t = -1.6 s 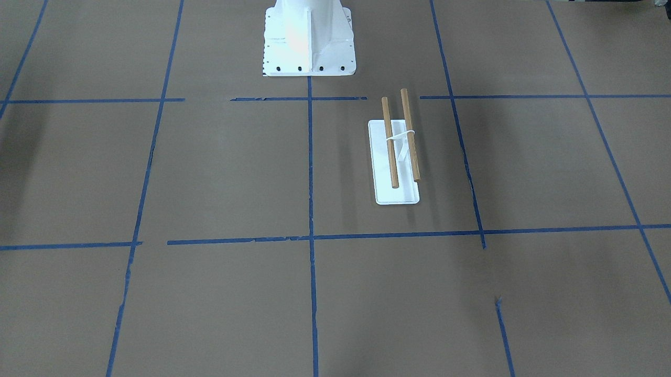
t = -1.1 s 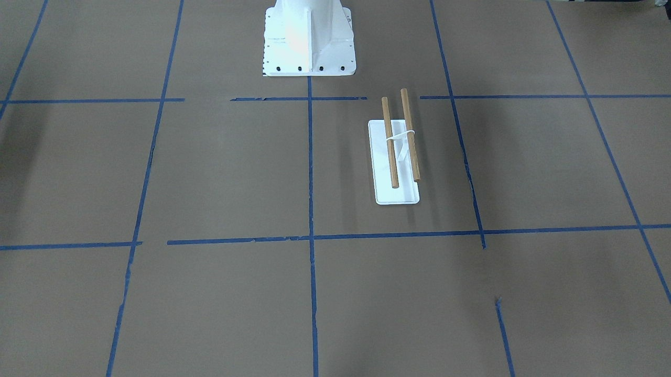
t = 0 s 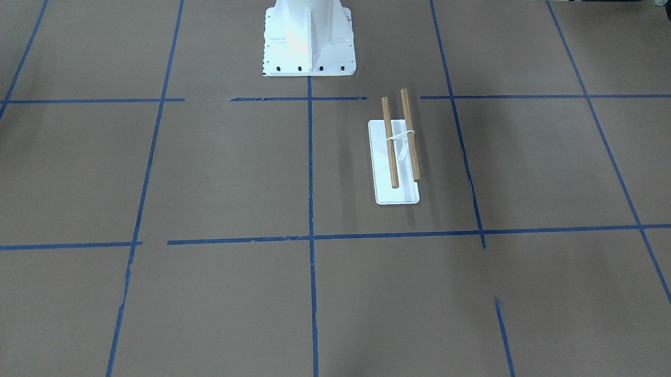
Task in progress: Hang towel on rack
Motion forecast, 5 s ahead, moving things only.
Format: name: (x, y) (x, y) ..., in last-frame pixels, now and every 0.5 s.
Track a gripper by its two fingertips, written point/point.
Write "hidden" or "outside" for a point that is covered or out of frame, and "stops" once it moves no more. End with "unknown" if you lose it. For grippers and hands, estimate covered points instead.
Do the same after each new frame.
purple towel: hidden hidden hidden hidden hidden (11, 216) (88, 209) (166, 201) (230, 170) (276, 126) (304, 102)
robot's left gripper: outside outside outside outside outside outside outside (637, 188)/(601, 177) (571, 188)/(543, 177) (479, 173)/(460, 167) (422, 153)/(408, 158)
robot's right gripper: outside outside outside outside outside outside (20, 204)/(18, 205) (142, 196)/(140, 197) (212, 146)/(211, 148) (271, 82)/(270, 85) (293, 62)/(292, 66)

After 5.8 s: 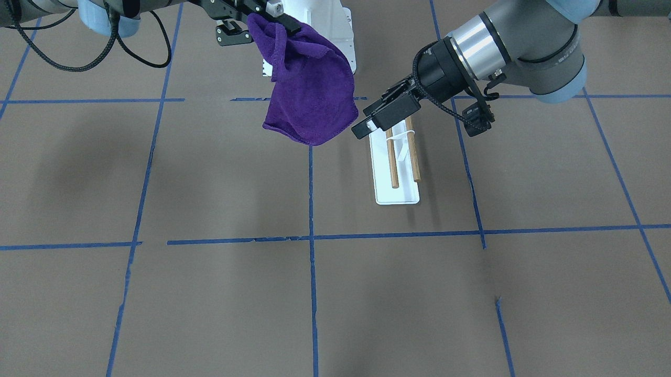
purple towel: (307, 83) (305, 80) (302, 77) (301, 75) (302, 75) (302, 75) (300, 72) (299, 69) (301, 70) (314, 88) (326, 107)
robot's left gripper: (366, 117)/(355, 134) (353, 105)/(345, 126) (343, 91)/(336, 112) (342, 88)/(335, 107) (339, 76)/(332, 93) (339, 75)/(332, 91) (333, 76)/(328, 85) (332, 78)/(331, 79) (334, 77)/(334, 78) (342, 79)/(341, 79) (343, 78)/(343, 78)
robot's right gripper: (298, 36)/(297, 40) (298, 31)/(296, 35) (297, 30)/(295, 35) (296, 30)/(294, 34) (295, 31)/(294, 35) (295, 30)/(294, 34) (295, 30)/(294, 34) (295, 29)/(293, 35) outside/(281, 43) outside/(247, 53) (200, 13)/(184, 72)

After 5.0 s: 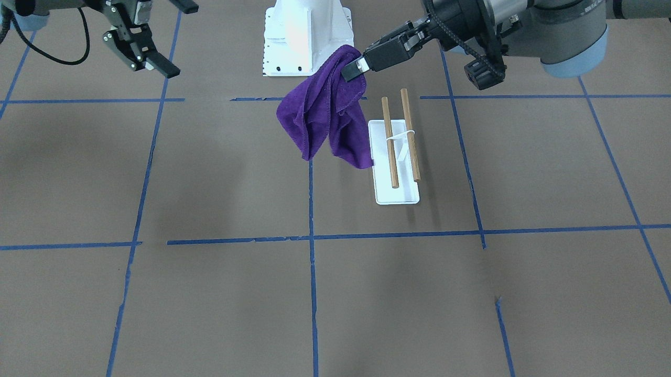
purple towel: (327, 108) (322, 116) (316, 123) (314, 130) (333, 135) (353, 140) (370, 142) (386, 144) (402, 145) (404, 148) (404, 151)
robot's left gripper: (343, 76)/(343, 77) (355, 53)/(355, 53) (351, 68)/(350, 67) (321, 105)/(319, 104) (330, 107)/(328, 106) (351, 110)/(349, 109) (394, 118)/(392, 118) (427, 122)/(425, 122) (439, 125)/(437, 125) (445, 137)/(444, 137) (454, 142)/(443, 142)
robot's right gripper: (194, 17)/(178, 75) (122, 80)/(100, 122) (74, 134)/(45, 160) (6, 172)/outside outside outside outside outside outside outside outside

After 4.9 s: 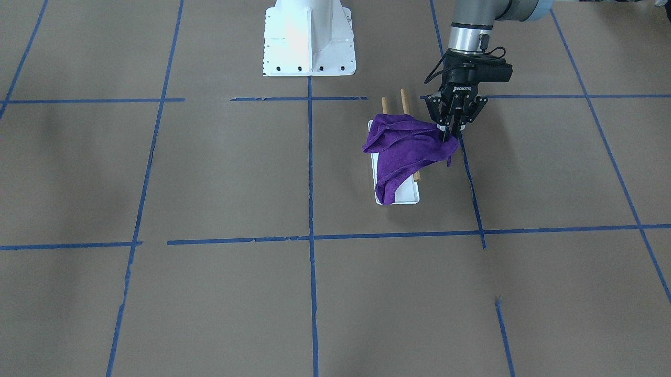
robot's left gripper: (450, 141)/(445, 142) (465, 134)/(432, 135) (483, 136)/(446, 134) (541, 149)/(500, 149) (634, 168)/(588, 168) outside/(653, 171) outside outside outside outside outside

